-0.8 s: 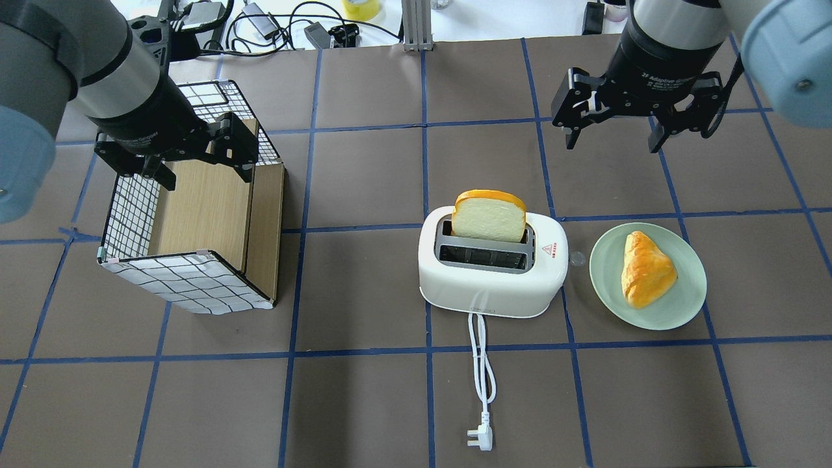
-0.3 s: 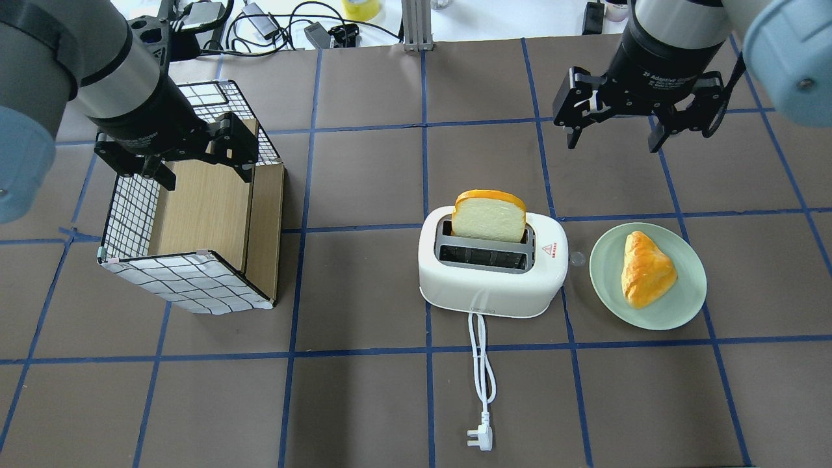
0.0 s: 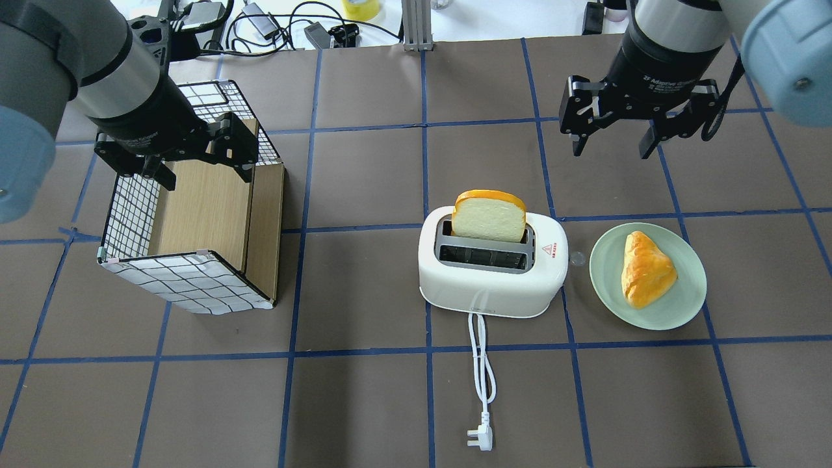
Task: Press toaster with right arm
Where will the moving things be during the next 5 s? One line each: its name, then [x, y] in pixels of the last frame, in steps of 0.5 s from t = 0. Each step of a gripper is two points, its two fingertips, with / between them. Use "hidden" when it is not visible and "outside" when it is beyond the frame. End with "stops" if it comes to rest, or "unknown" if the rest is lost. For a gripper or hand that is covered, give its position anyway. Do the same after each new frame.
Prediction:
slice of bread: [489, 220] [489, 220] [489, 220] [489, 221] [489, 224] [489, 229] [489, 234] [488, 238] [487, 241] [488, 228] [489, 221]
robot's right gripper: [576, 150]/[641, 153] [592, 187]/[597, 187] [585, 229]/[585, 229] [583, 260]/[583, 260] [577, 263]/[577, 263] [576, 263]/[576, 263] [575, 265]/[575, 265] [573, 270]/[573, 270] [575, 266]/[575, 266] [603, 220]/[604, 220] [657, 153]/[658, 153]

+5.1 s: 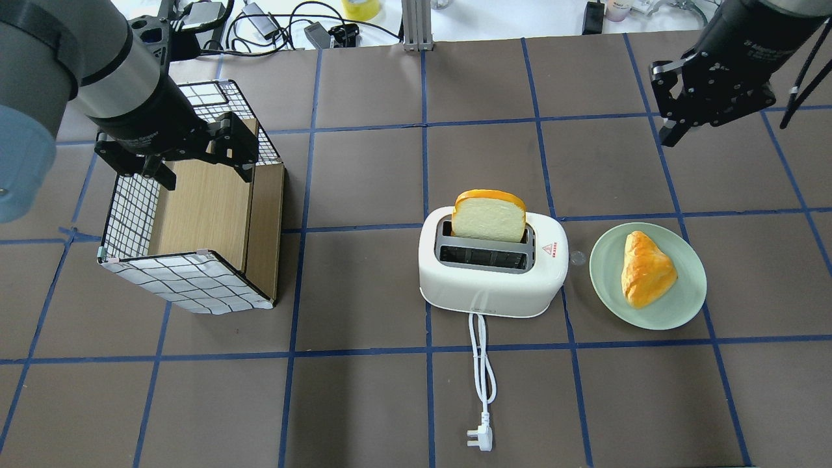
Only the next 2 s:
robot's right gripper: [660, 145]/[662, 145] [603, 121]/[626, 124] [580, 102]/[656, 107] [578, 92]/[654, 98] [579, 92]/[655, 98]

